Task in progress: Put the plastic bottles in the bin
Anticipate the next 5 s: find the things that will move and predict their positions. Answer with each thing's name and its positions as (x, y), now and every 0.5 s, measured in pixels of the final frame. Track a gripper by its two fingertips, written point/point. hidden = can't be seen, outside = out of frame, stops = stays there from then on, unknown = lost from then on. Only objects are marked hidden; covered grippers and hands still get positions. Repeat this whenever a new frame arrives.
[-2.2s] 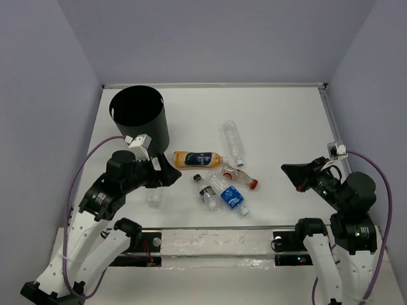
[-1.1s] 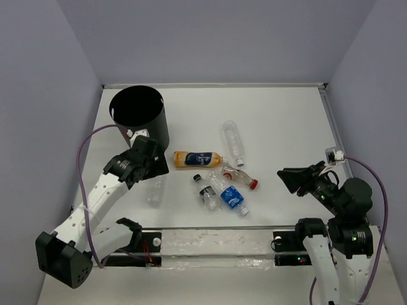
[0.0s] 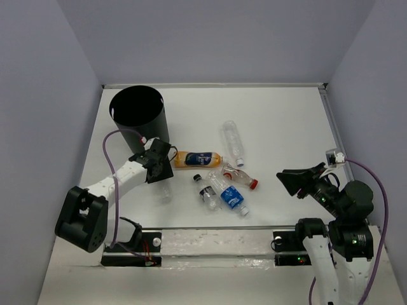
clear bottle with white cap: (162, 180) (157, 159) (153, 116) (139, 84) (119, 74) (136, 107) hidden (144, 121) stops
clear bottle with white cap: (233, 143) (233, 143) (233, 143) (233, 143) (233, 143) (233, 143) (233, 143) (233, 143) (239, 130) (240, 132) (237, 140)
robot's left gripper: (157, 179)/(169, 175) (152, 165)/(165, 160) (150, 113)/(163, 109) (138, 85)/(152, 79) (112, 75)/(126, 67) (119, 94)/(136, 85) (123, 89)/(145, 80) (182, 119)/(202, 116) (197, 130)/(216, 127) (220, 117)/(235, 114) (228, 123)/(243, 120)
robot's right gripper: (277, 172)/(283, 170) (280, 170)/(285, 168) (280, 169)/(286, 166) (277, 167)/(282, 165) (275, 166)/(280, 164) (270, 159)/(274, 158) (247, 151)/(260, 152) (233, 146)/(249, 146) (233, 141)/(243, 140) (234, 137)/(243, 133) (233, 148)/(240, 144)

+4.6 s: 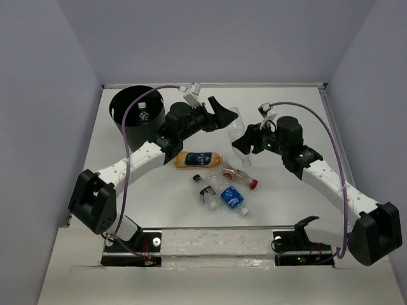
clear bottle with white cap: (239, 136) (237, 141) (208, 124) (148, 92) (120, 93) (132, 118) hidden (132, 118) stops
bottle with blue label: (228, 193) (228, 193) (228, 193) (228, 193) (228, 193) (228, 193) (228, 193) (227, 192) (225, 184) (224, 178) (222, 173)
small bottle with black cap: (207, 193) (207, 193) (207, 193) (207, 193) (207, 193) (207, 193) (207, 193) (206, 193) (200, 198) (197, 200) (201, 197)
robot's left gripper: (224, 117)/(238, 114) (230, 123)/(244, 120) (212, 110)/(223, 107) (105, 59)/(119, 49) (102, 93)/(115, 83) (106, 89)/(127, 76) (168, 145)/(186, 142) (182, 163)/(200, 161) (188, 163)/(205, 161) (204, 159)/(221, 157) (202, 155)/(220, 154)
robot's right gripper: (233, 143)/(241, 140) (231, 150)/(239, 145) (232, 156)/(244, 148) (237, 166)/(249, 158) (238, 166)/(250, 159) (227, 184)/(239, 178) (227, 196)/(243, 190) (228, 202)/(243, 196) (230, 198)/(241, 193) (227, 193)/(237, 188) (226, 186)/(236, 181)

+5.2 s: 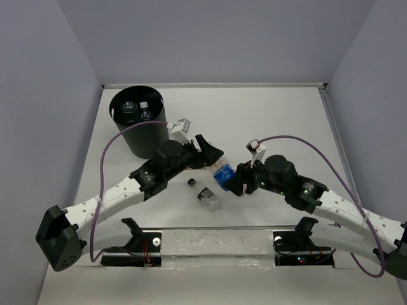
bottle with blue label: (221, 171) (206, 155) (139, 92) (124, 97) (136, 116) (137, 120) stops
small bottle with black cap: (204, 194) (199, 199) (196, 201) (195, 200) (193, 196) (198, 170) (200, 165) (198, 144) (149, 87) (130, 95) (145, 112)
robot's left gripper: (210, 154)/(223, 152) (190, 131)/(204, 128) (109, 80)/(125, 68) (95, 88)/(110, 76) (101, 100)/(122, 86) (155, 124)/(174, 121) (197, 154)/(212, 154) (202, 145)/(213, 145) (133, 79)/(147, 71) (115, 98)/(135, 88) (118, 92)/(141, 80)
robot's right gripper: (223, 184)/(232, 178) (218, 186)/(231, 176) (212, 197)/(227, 186) (197, 207)/(212, 194) (195, 208)/(206, 199) (201, 185)/(212, 175) (203, 177)/(217, 168) (204, 178)/(222, 166) (216, 192)/(232, 180) (230, 182)/(250, 175) (228, 187)/(245, 178)

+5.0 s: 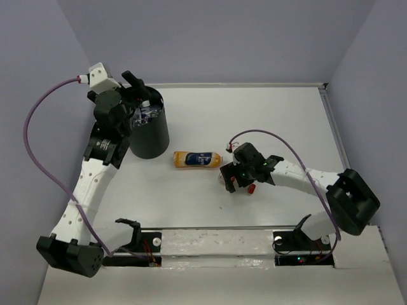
small bottle with red cap: (237, 181) (232, 184) (234, 177) (237, 173) (201, 126) (132, 82) (135, 94) (138, 99) stops
orange bottle with navy label: (199, 159) (199, 159) (199, 159) hidden (199, 159) (199, 159) (199, 159) (197, 161) (202, 160) (214, 149) (217, 147)
robot's left gripper: (118, 92)/(141, 80) (169, 138)/(188, 137) (212, 160)/(230, 161) (225, 159)/(236, 160) (185, 118)/(197, 115) (109, 81)/(123, 72) (107, 98)/(129, 86) (108, 93)/(132, 82) (135, 122)/(157, 117) (195, 143)/(214, 143) (209, 135)/(219, 134)
robot's right gripper: (228, 187)/(245, 178) (228, 191)/(239, 186) (229, 184)/(238, 179) (230, 181)/(240, 175) (232, 185)/(244, 175) (225, 187)/(239, 177) (205, 169)/(216, 153) (202, 170)/(209, 155) (209, 170)/(214, 162) (216, 166)/(223, 159) (218, 168)/(227, 159)

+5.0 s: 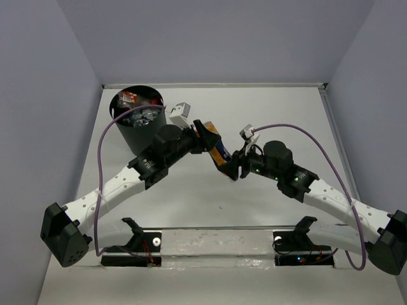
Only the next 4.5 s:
black cylindrical bin: (139, 121) (139, 121) (139, 121) (138, 120) (138, 120) (138, 120) (137, 115) (136, 111) stops
bottle with blue label: (138, 121) (138, 121) (138, 121) hidden (149, 111) (150, 110) (149, 102) stops
small bottle with red cap: (137, 100) (137, 100) (138, 101) (138, 98) (139, 96) (141, 96) (139, 91) (137, 87) stops
orange bottle with navy label: (219, 149) (189, 117) (130, 83) (137, 97) (140, 109) (139, 114) (138, 111) (137, 107) stops
robot's left gripper: (208, 136)/(219, 135) (171, 97)/(184, 93) (113, 79)/(128, 71) (125, 93)/(139, 86) (117, 103)/(139, 92) (112, 105)/(134, 93) (116, 104)/(137, 92) (110, 105)/(130, 91) (105, 93)/(127, 79) (112, 108)/(135, 107)
robot's right gripper: (218, 168)/(225, 160) (227, 175)/(238, 160) (232, 183)/(244, 169) (230, 185)/(242, 172) (230, 185)/(242, 173) (230, 181)/(242, 168) (230, 179)/(242, 166) (230, 178)/(242, 164) (232, 176)/(244, 162) (266, 160)/(282, 148)

